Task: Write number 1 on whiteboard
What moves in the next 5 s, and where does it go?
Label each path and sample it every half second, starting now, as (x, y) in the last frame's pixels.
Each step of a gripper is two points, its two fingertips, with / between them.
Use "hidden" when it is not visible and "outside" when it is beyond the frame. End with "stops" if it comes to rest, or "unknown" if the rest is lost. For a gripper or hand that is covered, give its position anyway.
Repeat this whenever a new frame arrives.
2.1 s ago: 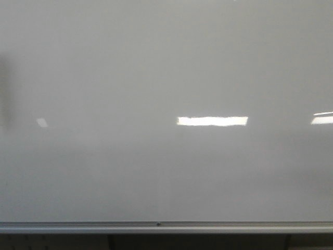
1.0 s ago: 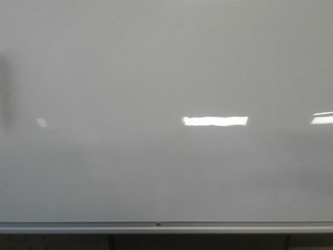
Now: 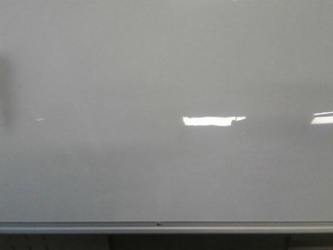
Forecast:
white marker with black tip and taped barrel: hidden hidden hidden hidden hidden hidden hidden (23, 60) (57, 80) (96, 64) (107, 58)
left black gripper: outside outside outside outside outside outside (4, 69)/(5, 61) (20, 93)/(26, 75) (52, 117)/(60, 100) (89, 108)/(99, 89) (100, 103)/(111, 83)
right black gripper: outside outside outside outside outside outside outside outside outside (180, 0)/(190, 7) (167, 0)/(178, 13)

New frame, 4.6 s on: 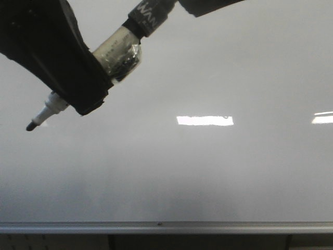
white marker with black tip and taped barrel: (102, 60) (108, 58) (112, 56) (114, 56) (121, 58) (173, 44) (255, 9) (273, 5) (270, 6) (261, 8) (253, 10)
left black gripper: (95, 105)/(105, 86) (101, 103)/(112, 83) (106, 101)/(117, 80) (107, 100)/(118, 80) (115, 94)/(125, 75) (126, 85)/(133, 68) (122, 73)/(129, 59) outside outside outside outside
right black gripper: (180, 0)/(190, 7) (165, 0)/(176, 14) (150, 0)/(157, 20) (140, 4)/(143, 23) (141, 12)/(149, 25) (147, 17)/(154, 29) outside outside outside outside outside

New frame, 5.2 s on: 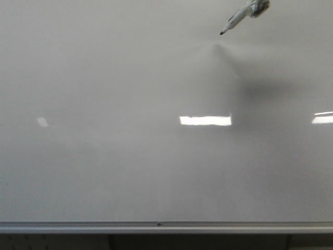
white marker with black tip and taped barrel: (249, 11) (249, 16) (249, 21) (243, 36) (253, 87) (241, 5) (239, 15) (222, 21) (196, 25) (169, 28) (155, 34)
left black gripper: outside outside outside outside outside outside outside outside outside (173, 65)/(160, 77) (156, 77)/(154, 73)
right black gripper: outside outside (256, 3)/(262, 7) (249, 15)/(256, 20) (257, 67)/(265, 73) outside outside outside outside outside outside

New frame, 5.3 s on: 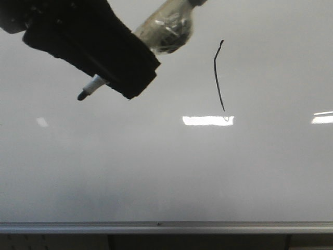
white marker with black tip and taped barrel: (148, 39) (56, 28) hidden hidden hidden hidden hidden hidden hidden hidden hidden
left black gripper: (143, 86)/(150, 70) (60, 53)/(54, 57) outside outside outside outside outside outside outside outside outside

